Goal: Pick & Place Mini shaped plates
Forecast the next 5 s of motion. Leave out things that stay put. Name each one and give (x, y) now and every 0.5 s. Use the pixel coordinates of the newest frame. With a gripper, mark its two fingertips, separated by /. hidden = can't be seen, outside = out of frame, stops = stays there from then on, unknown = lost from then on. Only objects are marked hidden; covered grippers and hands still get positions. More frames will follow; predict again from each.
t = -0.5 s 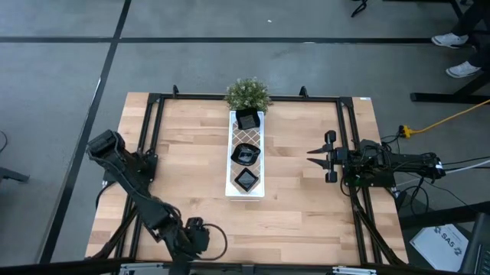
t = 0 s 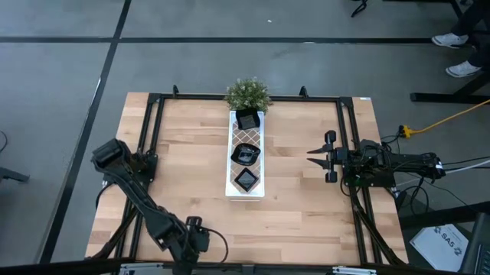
small black square plate: (198, 240) (198, 240) (198, 240) (202, 238) (211, 234) (220, 229) (230, 212) (237, 176) (242, 161) (245, 163) (246, 174)
robot's left gripper: (199, 248)/(198, 252) (196, 242)/(195, 248) (197, 239)/(196, 244) (198, 241)/(197, 241) (202, 245)/(202, 245) (216, 237)/(216, 237) (228, 218)/(228, 218) (234, 183)/(234, 183) (238, 166)/(238, 166) (242, 164)/(242, 164) (242, 181)/(242, 181)

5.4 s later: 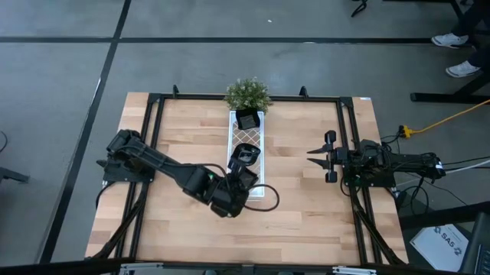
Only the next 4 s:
robot's left gripper: (242, 184)/(242, 184) (239, 180)/(239, 182) (240, 179)/(239, 182) (233, 182)/(232, 185) (213, 168)/(213, 171) (203, 157)/(202, 160) (199, 149)/(199, 152) (194, 146)/(194, 149) (192, 140)/(193, 142)

